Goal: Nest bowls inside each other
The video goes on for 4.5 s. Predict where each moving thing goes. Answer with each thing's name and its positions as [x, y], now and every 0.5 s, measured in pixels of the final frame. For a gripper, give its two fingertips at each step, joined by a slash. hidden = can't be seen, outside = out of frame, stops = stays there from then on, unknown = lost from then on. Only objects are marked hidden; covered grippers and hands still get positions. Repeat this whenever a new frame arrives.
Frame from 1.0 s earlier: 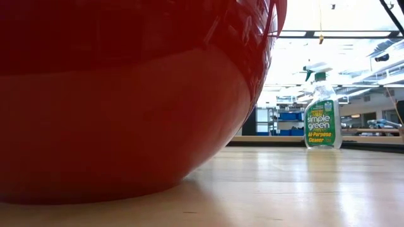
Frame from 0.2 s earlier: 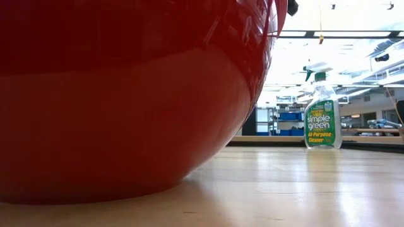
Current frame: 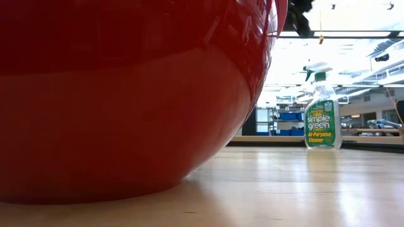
right gripper: [258, 20]/[261, 28] [281, 57]/[283, 66] [299, 59]/[300, 67] [309, 40]/[310, 48] [315, 42]/[316, 50] stops

